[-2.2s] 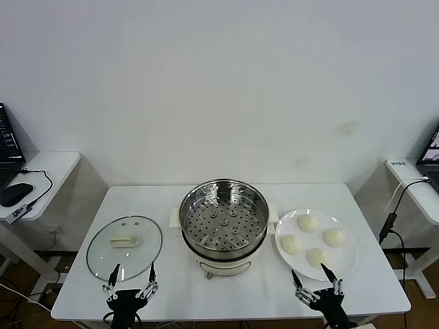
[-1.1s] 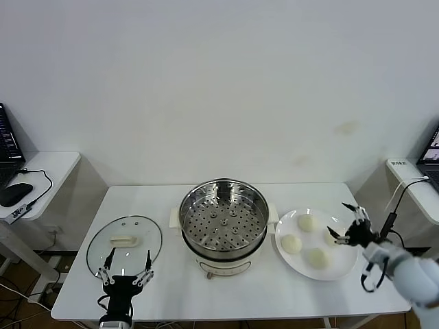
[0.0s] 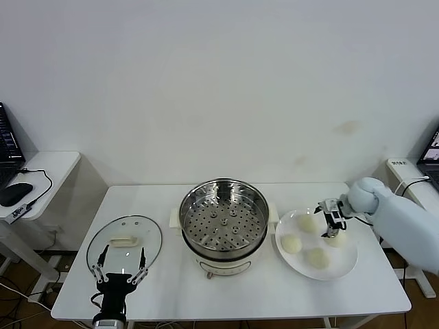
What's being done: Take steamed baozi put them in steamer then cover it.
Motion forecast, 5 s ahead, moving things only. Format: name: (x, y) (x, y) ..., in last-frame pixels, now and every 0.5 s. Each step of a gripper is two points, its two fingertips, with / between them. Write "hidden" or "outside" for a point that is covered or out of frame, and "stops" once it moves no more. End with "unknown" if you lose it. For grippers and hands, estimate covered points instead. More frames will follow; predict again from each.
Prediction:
white baozi: (308, 223) (308, 223) (308, 223) (301, 209) (292, 191) (283, 174) (249, 183) (218, 195) (218, 198) (218, 201) (218, 202)
robot's left gripper: (109, 244)/(144, 247) (108, 242)/(143, 246) (107, 241)/(143, 244) (107, 240)/(143, 244) (107, 240)/(143, 243) (103, 240)/(139, 242) (96, 240)/(133, 241) (94, 239)/(131, 240) (93, 239)/(131, 240) (93, 238)/(132, 239) (90, 232)/(128, 234)
robot's right gripper: (315, 214)/(321, 237) (310, 213)/(315, 234) (307, 216)/(311, 232) (310, 214)/(314, 229) (310, 193)/(315, 210) (276, 167)/(282, 185) (228, 177)/(239, 193) (212, 190)/(227, 201) (211, 199)/(228, 207) (211, 187)/(233, 200) (247, 165)/(262, 188)

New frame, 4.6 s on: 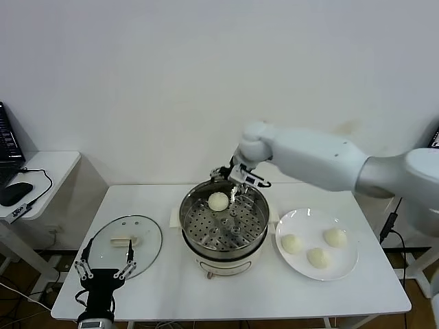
white baozi: (292, 244) (292, 244) (292, 244) (292, 244) (292, 244) (292, 243) (296, 231) (289, 204) (250, 191) (206, 204) (198, 219)
robot's left gripper: (92, 237)/(131, 239) (93, 231)/(130, 234) (99, 227)/(135, 233) (98, 229)/(133, 235) (98, 231)/(133, 237) (98, 231)/(133, 237) (99, 229)/(134, 235) (103, 227)/(138, 234) (99, 224)/(135, 230) (93, 223)/(130, 229) (94, 224)/(131, 229)
robot's right gripper: (215, 181)/(236, 195) (260, 167)/(272, 192) (299, 202)/(307, 228) (303, 226)/(309, 251) (293, 233)/(299, 257) (293, 236)/(296, 253) (297, 229)/(300, 243) (295, 190)/(297, 205) (242, 180)/(244, 197) (208, 199)/(209, 215) (202, 212)/(203, 229)

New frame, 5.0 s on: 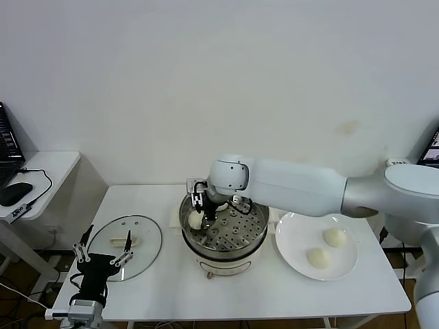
white baozi: (318, 258) (318, 258) (318, 258) (318, 258) (318, 258) (318, 258) (319, 257) (320, 247) (305, 213) (274, 194) (238, 213)
robot's left gripper: (94, 224)/(131, 229) (96, 222)/(133, 228) (98, 221)/(134, 228) (102, 223)/(138, 230) (100, 226)/(136, 233) (99, 229)/(135, 235) (99, 229)/(134, 236) (99, 228)/(134, 235) (102, 227)/(138, 233) (95, 227)/(131, 232) (86, 228)/(124, 233)
robot's right gripper: (202, 212)/(203, 229) (203, 206)/(205, 229) (226, 192)/(232, 218) (287, 202)/(296, 228) (314, 229)/(323, 255) (319, 244)/(327, 269) (317, 248)/(323, 269) (318, 243)/(323, 260) (308, 201)/(312, 218) (264, 174)/(270, 193) (225, 205)/(237, 221)

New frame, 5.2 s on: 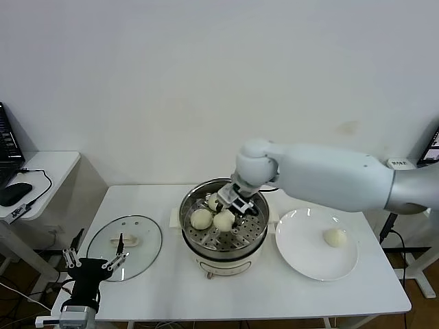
white baozi: (224, 221) (218, 234) stops
white baozi: (335, 237) (335, 237) (335, 237) (335, 237) (335, 237) (335, 237) (335, 237) (335, 237) (333, 234) (338, 225) (313, 188)
robot's left gripper: (84, 228)/(122, 232) (84, 229)/(122, 233) (86, 228)/(125, 233) (88, 226)/(126, 231) (94, 224)/(131, 230) (101, 223)/(137, 231) (99, 225)/(135, 234) (96, 227)/(132, 234) (95, 227)/(131, 235) (93, 228)/(130, 235) (98, 227)/(134, 234)
robot's right gripper: (218, 217)/(232, 231) (211, 230)/(227, 241) (209, 232)/(231, 245) (215, 212)/(237, 230) (255, 187)/(266, 214) (311, 202)/(315, 228) (336, 217)/(338, 241) (335, 224)/(337, 247) (332, 228)/(333, 244) (335, 220)/(336, 233) (307, 179)/(309, 195)

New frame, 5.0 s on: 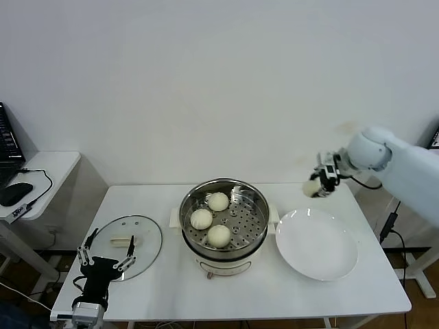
white baozi: (313, 188) (279, 197) (245, 205) (240, 213) stops
robot's left gripper: (98, 227)/(134, 234) (98, 225)/(133, 233) (95, 224)/(131, 231) (92, 224)/(129, 231) (93, 224)/(130, 231) (98, 224)/(134, 230) (99, 224)/(134, 230) (103, 233)/(127, 247) (114, 237)/(123, 254) (116, 225)/(121, 241) (117, 216)/(121, 232)
robot's right gripper: (307, 179)/(309, 195) (253, 177)/(254, 195) (238, 199)/(239, 216) (240, 208)/(241, 224) (241, 203)/(241, 228) (242, 182)/(237, 209) (255, 150)/(233, 172) (347, 184)/(316, 188) (391, 212)/(355, 210) (403, 229)/(364, 225) (401, 236)/(362, 232)

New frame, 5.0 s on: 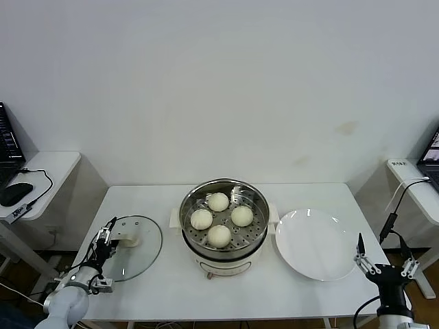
glass lid with cream handle: (124, 248) (124, 248) (117, 243) (107, 239) (121, 225) (146, 217) (183, 212) (213, 209) (224, 213) stops
robot's left gripper: (117, 216)/(121, 232) (119, 215)/(122, 229) (120, 220)/(121, 223) (103, 211)/(104, 213) (94, 189)/(95, 191) (142, 184)/(143, 186) (179, 181)/(180, 183) (212, 179)/(213, 181) (223, 183)/(223, 185) (222, 185)/(222, 187) (223, 184)/(224, 191)
robot's right gripper: (401, 236)/(362, 232) (398, 238)/(360, 234) (391, 235)/(353, 231) (382, 229)/(345, 228) (379, 230)/(343, 230) (369, 231)/(334, 232) (355, 232)/(321, 234) (351, 234)/(318, 236) (351, 235)/(318, 237) stops

